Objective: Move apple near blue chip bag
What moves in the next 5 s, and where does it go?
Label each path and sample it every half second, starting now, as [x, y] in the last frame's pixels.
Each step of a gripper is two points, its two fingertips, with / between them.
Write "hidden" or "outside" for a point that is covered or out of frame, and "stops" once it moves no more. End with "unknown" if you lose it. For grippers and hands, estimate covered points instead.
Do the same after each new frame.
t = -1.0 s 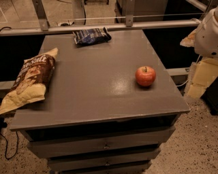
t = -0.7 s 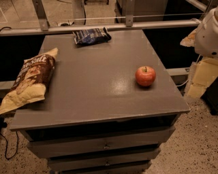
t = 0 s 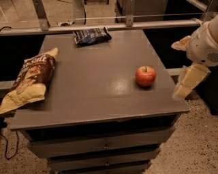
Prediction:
red apple: [145, 76] [145, 76] [145, 76] [146, 75] [146, 73] [148, 69] [151, 64] [148, 56] [135, 42] [121, 35] [111, 34]
robot gripper: [177, 98]/[172, 46] [163, 97]/[162, 50] [152, 95]/[154, 54] [146, 91]/[150, 59] [142, 82]/[144, 65] [145, 77]/[147, 60] [147, 72]/[150, 55] [144, 65]/[147, 47] [130, 51]/[134, 35] [117, 43]/[121, 28] [108, 41]/[111, 28]

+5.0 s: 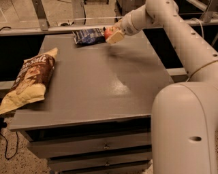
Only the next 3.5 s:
red apple: [111, 34] [109, 38] [107, 39] [107, 40] stops
robot gripper: [108, 41]/[111, 28] [105, 45]/[109, 31] [104, 47]/[107, 33] [103, 47]/[108, 31] [103, 49]/[110, 28] [106, 51]/[114, 25] [121, 48]/[131, 21] [134, 45]/[145, 18]

